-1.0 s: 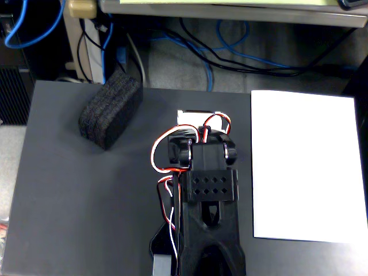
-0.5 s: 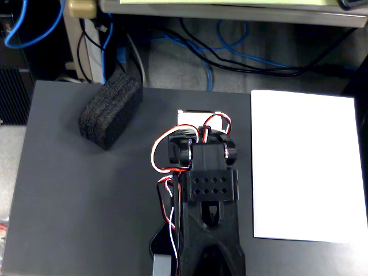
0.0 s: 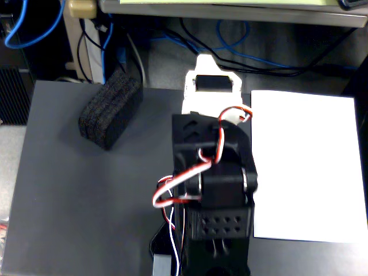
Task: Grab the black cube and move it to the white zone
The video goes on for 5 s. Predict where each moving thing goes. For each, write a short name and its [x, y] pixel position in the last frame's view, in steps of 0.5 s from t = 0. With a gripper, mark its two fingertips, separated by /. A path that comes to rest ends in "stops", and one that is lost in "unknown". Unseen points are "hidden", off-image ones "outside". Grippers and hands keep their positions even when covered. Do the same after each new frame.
black foam block: [111, 109] [111, 109] [111, 109] [111, 109] [111, 109] [111, 109] [112, 110] [126, 86] [144, 46] hidden hidden
white robot gripper: [204, 56]/[205, 62] [167, 56]/[174, 64] [129, 56]/[143, 65] [102, 56]/[137, 74] [78, 56]/[138, 85] [75, 83]/[138, 108] [88, 98]/[138, 121] [115, 73]/[145, 103] [196, 40]/[206, 79] [303, 63]/[289, 102] [331, 89]/[309, 129]

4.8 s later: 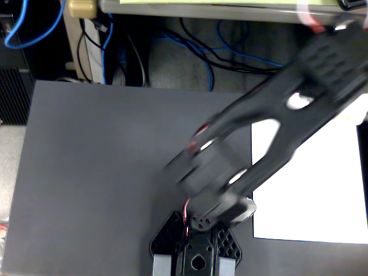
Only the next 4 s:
white robot gripper: [332, 81]/[309, 119] [330, 101]/[308, 143] [327, 114]/[306, 161] [321, 98]/[301, 152] [288, 67]/[271, 110] [245, 47]/[241, 62] [228, 64]/[227, 72] [217, 89]/[216, 97] [206, 114]/[206, 121]

